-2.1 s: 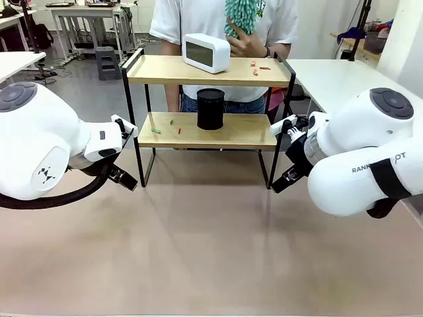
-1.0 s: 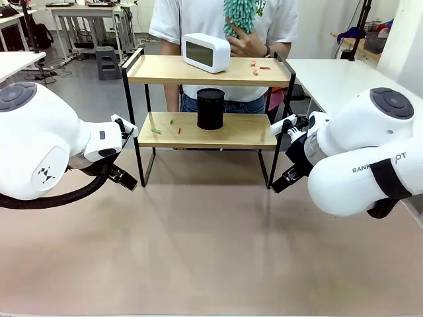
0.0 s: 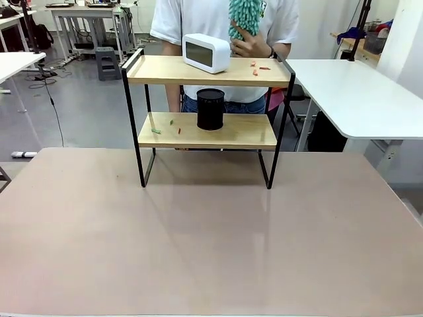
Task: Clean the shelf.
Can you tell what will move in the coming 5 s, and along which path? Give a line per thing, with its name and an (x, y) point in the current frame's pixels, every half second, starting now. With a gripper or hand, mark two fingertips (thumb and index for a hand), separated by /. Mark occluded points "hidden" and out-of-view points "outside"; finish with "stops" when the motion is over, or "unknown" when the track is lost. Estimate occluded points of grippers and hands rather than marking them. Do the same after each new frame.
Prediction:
teal microfiber duster: (245, 15) (250, 15) (303, 33) (316, 56) (319, 80) (319, 90) (318, 91) (317, 92) (317, 91) (319, 91) (328, 94)
human hand with wristwatch: (256, 30)/(232, 22) (261, 30)/(236, 22) (290, 52)/(272, 50) (297, 65)/(279, 69) (298, 76)/(278, 85) (298, 81)/(278, 92) (297, 81)/(277, 92) (296, 81)/(276, 92) (297, 81)/(277, 92) (299, 84)/(279, 94) (294, 102)/(280, 111)
robot's left gripper: (1, 99)/outside outside outside outside stops
robot's right gripper: outside outside outside outside outside outside/(418, 51) (353, 103)/(338, 73) (346, 103)/(335, 76) (341, 100)/(334, 83) (332, 96)/(331, 92) (336, 99)/(334, 95)

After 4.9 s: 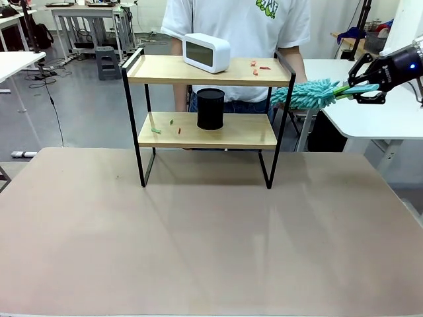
teal microfiber duster: (320, 93) (360, 97) (387, 129) (385, 125) (385, 124) (385, 124) (385, 124) (387, 79) (384, 29) (362, 26) (322, 24)
white digital clock: (206, 53) (206, 53) (206, 53) (206, 53) (209, 40) (214, 19) (212, 9) (214, 8) (222, 7) (236, 6) (251, 5)
human hand with wristwatch: (299, 96)/(281, 104) (274, 125)/(276, 139) (255, 132)/(256, 147) (229, 62)/(223, 64) (221, 27)/(210, 23) (226, 15)/(211, 10) (223, 13)/(205, 9) (225, 10)/(206, 6) (232, 11)/(214, 6) (247, 9)/(228, 3) (263, 7)/(244, 1)
robot's right gripper: (334, 98)/(333, 94) (402, 110)/(400, 106) outside outside outside outside outside outside outside outside/(419, 45) (341, 40)/(336, 38)

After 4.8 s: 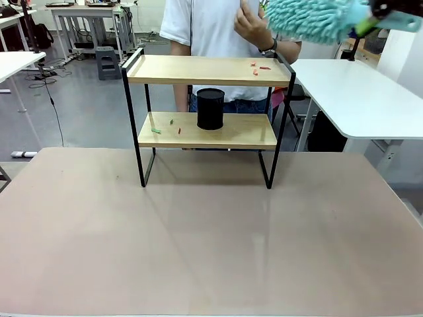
teal microfiber duster: (330, 18) (309, 32) (303, 48) (275, 60) (270, 75) (289, 78) (353, 89) (386, 107) stops
white digital clock: (249, 5) (254, 5) (257, 5) (258, 5) (257, 5) (256, 4) (255, 3) (252, 3) (229, 31) (214, 51) (214, 51)
pale orange scrap: (253, 63) (253, 63) (253, 63) (230, 68) (208, 152) (196, 215) stops
small orange scrap: (255, 72) (255, 72) (255, 72) (240, 74) (231, 154) (227, 213) stops
thin red scrap: (265, 68) (265, 68) (265, 68) hidden hidden (213, 230) stops
human hand with wristwatch: (260, 8)/(242, 1) (266, 5)/(247, 1) (268, 5)/(250, 1) (269, 5)/(251, 1) (267, 5)/(250, 1) (266, 4)/(248, 0) (266, 2)/(248, 0) (264, 1)/(246, 0) (244, 19)/(228, 20) (233, 62)/(226, 66) (227, 87)/(223, 102)
robot's right gripper: (363, 35)/(359, 33) (329, 52)/(324, 50) (324, 70)/(319, 69) (299, 80)/(294, 79) (308, 95)/(305, 93) (329, 96)/(327, 95) outside outside outside stops

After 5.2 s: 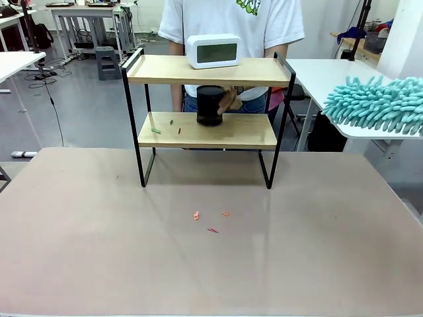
teal microfiber duster: (385, 106) (379, 110) (349, 129) (321, 128) (272, 109) (240, 104) (231, 108) (223, 110) (205, 117) (197, 131) (226, 135)
black mesh pen holder: (210, 105) (219, 37) (215, 11) (210, 15) (220, 13) (238, 13) (250, 13) (257, 13) (237, 11) (233, 13) (231, 15)
long green scrap: (156, 131) (156, 131) (156, 131) (156, 131) (156, 131) (156, 131) (156, 131) (156, 131) (156, 131) hidden (190, 211)
small green scrap: (171, 122) (171, 122) (171, 122) (171, 122) (171, 122) (171, 122) (171, 122) (171, 122) (171, 122) hidden (169, 195)
thin red scrap: (179, 131) (179, 131) (179, 131) (179, 131) (179, 131) (179, 131) (179, 131) (179, 131) (179, 131) hidden (178, 189)
human hand with wristwatch: (221, 90)/(218, 112) (232, 32)/(221, 36) (229, 1)/(219, 6) (223, 4)/(214, 7) (234, 1)/(226, 4) (254, 0)/(245, 2) (267, 0)/(258, 2) (274, 0)/(265, 3) (254, 0)/(245, 1) (249, 0)/(239, 3) (247, 1)/(238, 4)
robot's right gripper: outside outside outside (406, 140)/(404, 138) (309, 129)/(306, 128) (259, 123)/(256, 122) (257, 127)/(253, 126) (242, 128)/(238, 127) (225, 137)/(221, 136) (228, 149)/(225, 148) (279, 147)/(277, 147)

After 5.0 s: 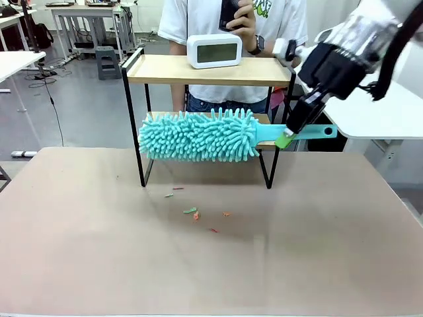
teal microfiber duster: (226, 135) (239, 123) (291, 107) (342, 92) (384, 76) (385, 59) (386, 43) (356, 38) (308, 62) (302, 105) (295, 139)
black mesh pen holder: (231, 15) (230, 14) (230, 15) (231, 16) (230, 23) (223, 54) (215, 84) (211, 104) stops
human hand with wristwatch: (247, 1)/(238, 4) (245, 1)/(236, 3) (245, 2)/(236, 6) (245, 4)/(235, 8) (244, 11)/(234, 16) (236, 41)/(228, 49) (228, 70)/(221, 81) (224, 89)/(222, 104) (226, 90)/(228, 108) outside outside
robot's left gripper: outside outside outside outside outside outside outside outside/(8, 88) (94, 95)/(112, 109) (99, 94)/(116, 109) (159, 110)/(171, 123)
robot's right gripper: (279, 147)/(277, 147) (300, 143)/(300, 142) (418, 127)/(419, 125) outside outside outside outside outside outside outside (408, 126)/(413, 125)

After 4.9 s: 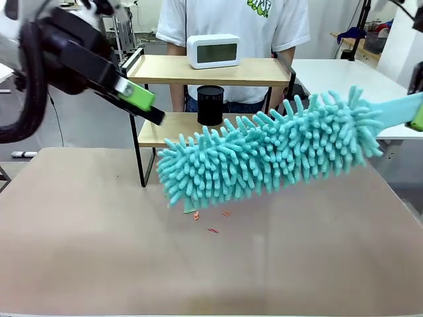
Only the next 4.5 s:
teal microfiber duster: (297, 140) (285, 133) (272, 127) (265, 125) (267, 127) (267, 127) (256, 127) (229, 120) (142, 85) (55, 50)
robot's left gripper: (149, 103)/(161, 117) (177, 132)/(193, 144) (182, 146)/(190, 151) (186, 151)/(188, 153) (186, 152)/(189, 153) (186, 152)/(189, 154) (183, 159)/(185, 161) (168, 146)/(170, 148) (116, 61)/(121, 66) outside
robot's right gripper: (416, 130)/(421, 129) (363, 114)/(367, 113) (356, 116)/(360, 115) (361, 116)/(365, 114) (364, 120)/(369, 118) (356, 117)/(371, 110) (346, 75)/(369, 37) (355, 167)/(353, 135) (354, 186)/(352, 154) (354, 184)/(352, 152)

